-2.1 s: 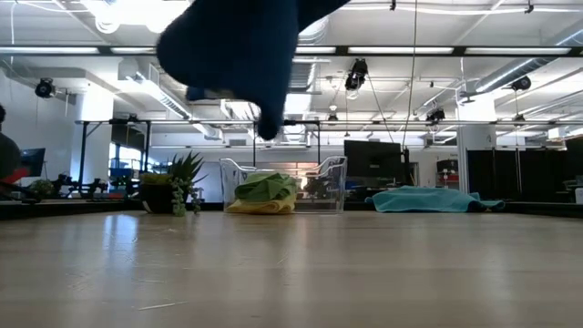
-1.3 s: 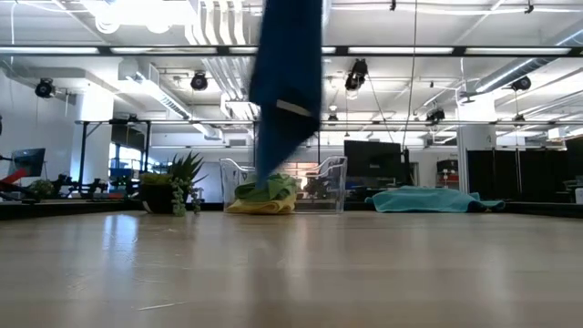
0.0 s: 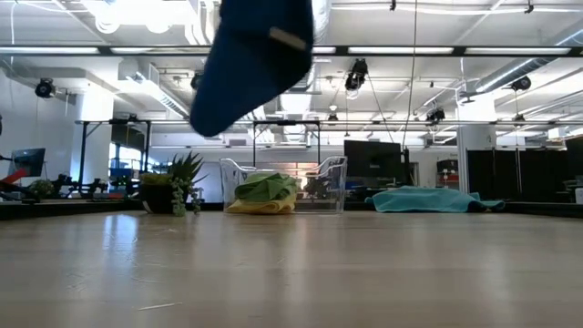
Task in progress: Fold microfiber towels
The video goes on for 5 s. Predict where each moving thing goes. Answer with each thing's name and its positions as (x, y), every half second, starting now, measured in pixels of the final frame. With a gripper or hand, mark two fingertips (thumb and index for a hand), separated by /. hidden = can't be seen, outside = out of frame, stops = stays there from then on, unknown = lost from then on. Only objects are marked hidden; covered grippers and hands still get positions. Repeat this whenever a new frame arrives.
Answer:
blue microfiber towel: (254, 56) (253, 59) (270, 48) (305, 58) (281, 49) (224, 51) (272, 44) (215, 55) (258, 50) (224, 50) (251, 46)

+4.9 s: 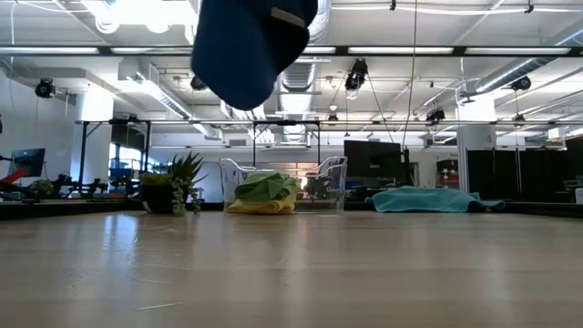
blue microfiber towel: (251, 47) (247, 42) (247, 45) (267, 78) (287, 110) (304, 138) (311, 143) (323, 164) (335, 189) (334, 189) (330, 185)
robot's left gripper: outside outside outside outside outside (218, 66)/(218, 66) (215, 58)/(215, 58) (169, 158)/(169, 158) (176, 122)/(176, 122) (165, 137)/(165, 137) (191, 140)/(191, 140)
robot's right gripper: outside outside outside outside outside (377, 45)/(377, 45) (392, 33)/(392, 33) (468, 114)/(468, 114) (495, 116)/(495, 116) (507, 121)/(507, 121) (496, 143)/(496, 143)

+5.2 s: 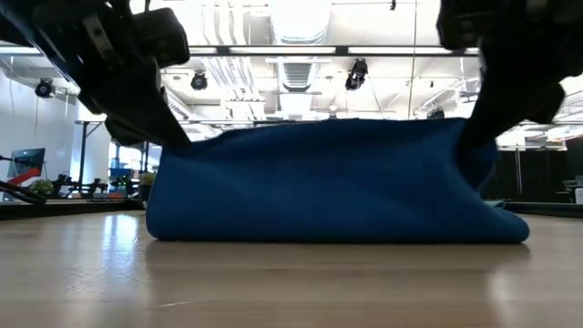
blue microfiber towel: (328, 184) (329, 197) (335, 205) (343, 215) (346, 220) (346, 220) (339, 220) stops
robot's left gripper: (187, 148)/(187, 148) (214, 155)/(214, 155) (227, 162)/(227, 162) (225, 179)/(229, 176) (221, 197)/(221, 190) (248, 207)/(251, 203) (251, 210)/(258, 208) (258, 185)/(265, 179) (243, 211)/(247, 204) (235, 230)/(238, 223) (237, 229)/(241, 222)
robot's right gripper: (469, 145)/(469, 145) (435, 171)/(435, 171) (446, 190)/(446, 190) (451, 189)/(454, 190) (421, 126)/(424, 137) (376, 190)/(378, 193) (385, 229)/(385, 229) (372, 178)/(372, 178) (379, 208)/(379, 208) (396, 200)/(396, 200) (413, 225)/(413, 225)

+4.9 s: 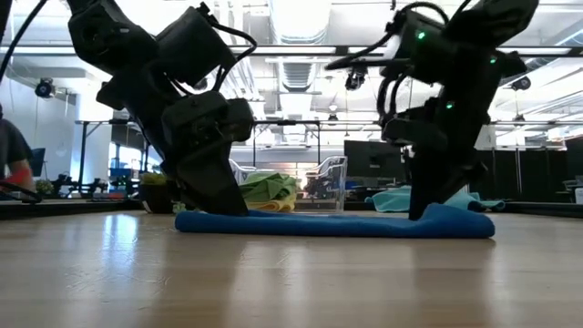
blue microfiber towel: (339, 223) (338, 223) (338, 223) (319, 228) (239, 242) (223, 245) (223, 245) (223, 245) (223, 245) (223, 245) (218, 243)
human hand on the left: outside outside outside outside outside outside (250, 7)/(242, 0) (312, 77)/(318, 76) outside outside outside
robot's left gripper: (238, 228)/(242, 221) (255, 188)/(258, 182) (265, 208)/(265, 208) (215, 241)/(215, 241) (204, 162)/(204, 162) (262, 160)/(262, 160) (216, 198)/(217, 187) (195, 187)/(192, 169) (185, 186)/(181, 166) (139, 181)/(133, 154) (92, 242)/(93, 227)
robot's right gripper: (416, 225)/(416, 225) (413, 170)/(413, 170) (442, 205)/(442, 205) (474, 238)/(474, 238) (440, 189)/(440, 189) (402, 144)/(402, 144) (432, 139)/(432, 140) (418, 135)/(418, 135) (415, 130)/(415, 130) (400, 110)/(400, 110) (392, 84)/(392, 84)

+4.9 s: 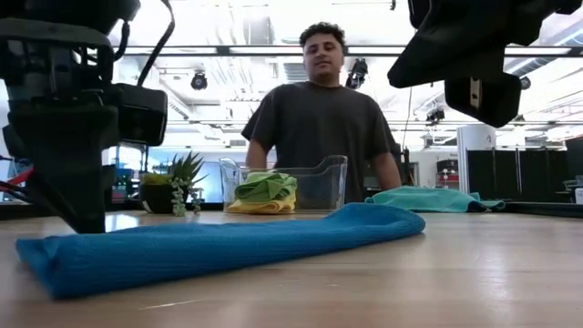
blue microfiber towel: (219, 243) (218, 243) (217, 243) (213, 244) (208, 246) (198, 237) (217, 222) (256, 210) (295, 198) (319, 201) (339, 207)
human hand on the left: outside outside (182, 90)/(171, 83) (226, 133)/(227, 139) outside outside outside outside outside outside outside
robot's left gripper: (95, 240)/(95, 225) (94, 231)/(98, 215) (78, 243)/(84, 224) (48, 276)/(53, 254) (47, 254)/(47, 253) (99, 191)/(99, 191) (227, 110)/(227, 110) (271, 124)/(271, 124) (282, 136)/(282, 136) (341, 128)/(341, 128) (340, 177)/(344, 169)
robot's right gripper: (392, 84)/(392, 84) (399, 81)/(399, 81) (400, 79)/(400, 80) (401, 79)/(401, 79) (366, 116)/(366, 116) (323, 249)/(323, 249) (326, 200)/(326, 200) (430, 120)/(430, 120) (499, 116)/(499, 116) (457, 133)/(457, 133) (507, 124)/(507, 124)

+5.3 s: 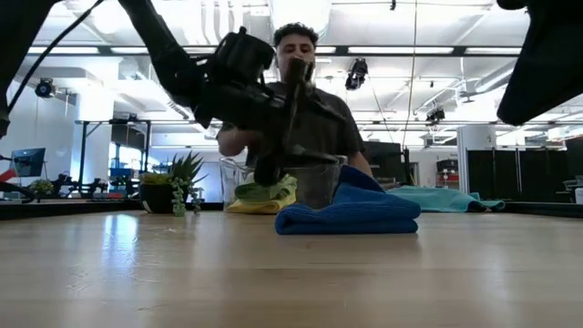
blue microfiber towel: (351, 210) (351, 210) (351, 211) (348, 213) (337, 214) (326, 215) (313, 215) (297, 215) stops
robot's left gripper: (337, 160)/(349, 126) (291, 169)/(301, 128) (294, 180)/(303, 159) (294, 204)/(306, 190) (272, 216)/(285, 209) (281, 198)/(290, 190) (245, 220)/(253, 221) (241, 152)/(249, 144) (180, 157)/(184, 143) (138, 185)/(141, 163) (148, 178)/(151, 153)
robot's right gripper: (504, 122)/(504, 123) (337, 132)/(337, 132) (344, 160)/(344, 161) (348, 183)/(348, 183) (362, 184)/(362, 184) (326, 203)/(326, 203) (341, 216)/(341, 216) (300, 136)/(300, 136) (276, 173)/(277, 174) (280, 209)/(279, 203) (300, 234)/(297, 227)

